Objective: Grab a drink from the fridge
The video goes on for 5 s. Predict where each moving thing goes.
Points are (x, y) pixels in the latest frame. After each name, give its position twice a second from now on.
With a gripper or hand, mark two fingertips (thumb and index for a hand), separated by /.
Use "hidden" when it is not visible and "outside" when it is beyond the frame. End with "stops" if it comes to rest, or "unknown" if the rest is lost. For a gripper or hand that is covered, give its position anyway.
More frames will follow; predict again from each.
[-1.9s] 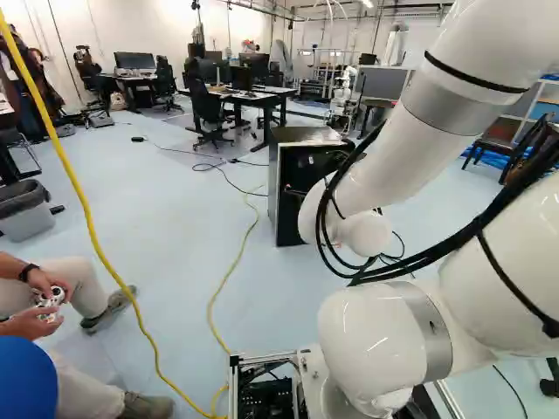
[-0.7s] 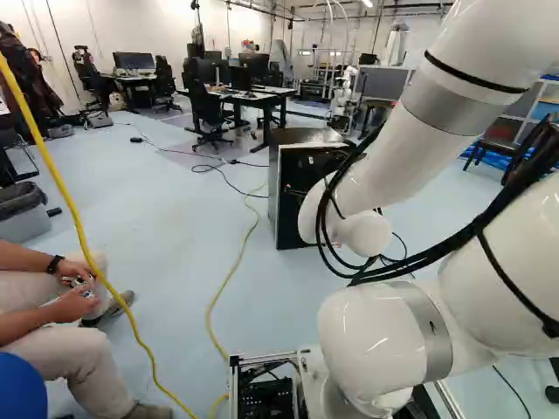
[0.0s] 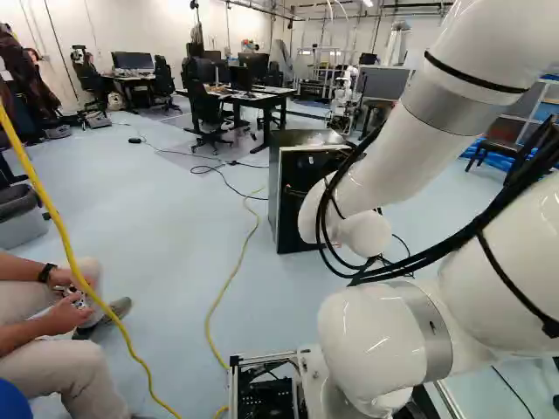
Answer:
black mini fridge door: (314, 200) (316, 203) (317, 206) (320, 210) (322, 214) (324, 217) (326, 219) stops
silver game controller: (74, 298) (66, 308) (58, 319) (46, 338) (38, 353) (38, 362) (38, 372) (38, 378) stops
hand on the left: (77, 286)/(86, 291) (71, 298)/(81, 302) (65, 310)/(75, 312) (53, 328)/(65, 330) (45, 340)/(59, 343) (45, 351)/(58, 353) (44, 361)/(58, 362) stops
hand on the right: (79, 296)/(92, 309) (66, 309)/(83, 322) (54, 323)/(74, 335) (49, 340)/(67, 350) (45, 353)/(61, 362) (41, 365)/(61, 373) (40, 376)/(61, 383) (41, 381)/(61, 388) stops
robot's right gripper: (289, 188)/(327, 187) (289, 188)/(327, 187) (289, 188)/(327, 187) (289, 188)/(327, 187) (289, 188)/(327, 187) (289, 188)/(327, 187) (289, 188)/(327, 187) (289, 188)/(327, 187) (287, 188)/(325, 186) (280, 182)/(317, 182) (274, 179)/(309, 181)

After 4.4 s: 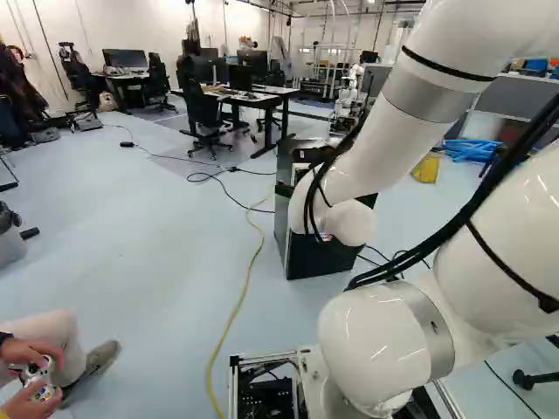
robot's right gripper: (281, 183)/(319, 183) (275, 180)/(311, 181) (272, 177)/(307, 180) (275, 177)/(310, 181) (285, 177)/(319, 183) (291, 178)/(325, 185) (286, 181)/(319, 188) (284, 179)/(316, 186) (286, 177)/(317, 185) (288, 176)/(318, 184) (290, 174)/(320, 184)

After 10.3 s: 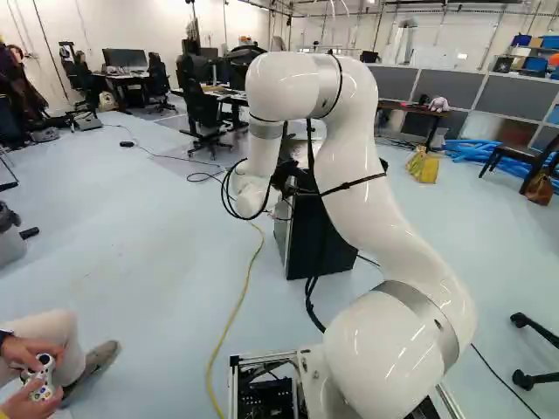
black mini fridge door: (328, 220) (328, 222) (328, 223) (329, 227) (331, 230) (332, 232) (332, 232) (332, 232) (332, 231) (334, 235) (336, 238)
robot's right gripper: (295, 173)/(319, 189) (297, 174)/(321, 190) (299, 175)/(323, 192) (301, 176)/(324, 194) (301, 176)/(325, 194) (302, 178)/(326, 196) (303, 181)/(328, 198) (305, 184)/(331, 201) (308, 187)/(335, 205) (312, 190)/(340, 208) (318, 194)/(347, 212)

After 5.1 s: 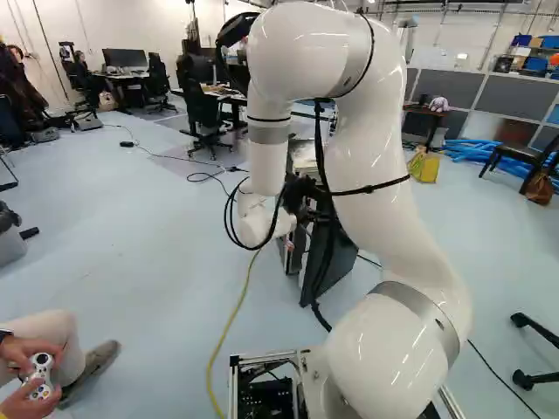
black mini fridge door: (336, 238) (340, 242) (347, 246) (355, 250) (363, 251) (366, 251) (371, 251) (380, 251) (390, 250) (402, 247) (413, 241)
robot's right gripper: (319, 195)/(349, 214) (327, 201)/(358, 220) (343, 209)/(376, 230) (358, 221)/(396, 243) (360, 225)/(399, 247) (361, 218)/(394, 244) (376, 214)/(401, 245) (396, 215)/(412, 248) (414, 213)/(422, 247) (429, 213)/(431, 246) (445, 212)/(441, 244)

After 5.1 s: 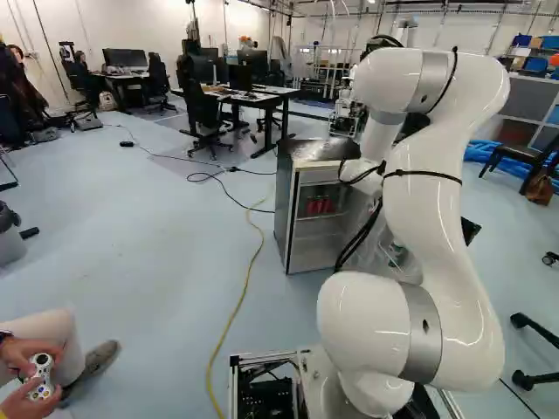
robot's right gripper: (448, 212)/(443, 244) (464, 211)/(454, 242) (467, 212)/(457, 243) (458, 206)/(462, 240) (441, 196)/(460, 228) (417, 189)/(446, 217) (393, 185)/(426, 207) (370, 181)/(404, 198) (349, 182)/(382, 194) (329, 187)/(362, 194) (313, 196)/(344, 197)

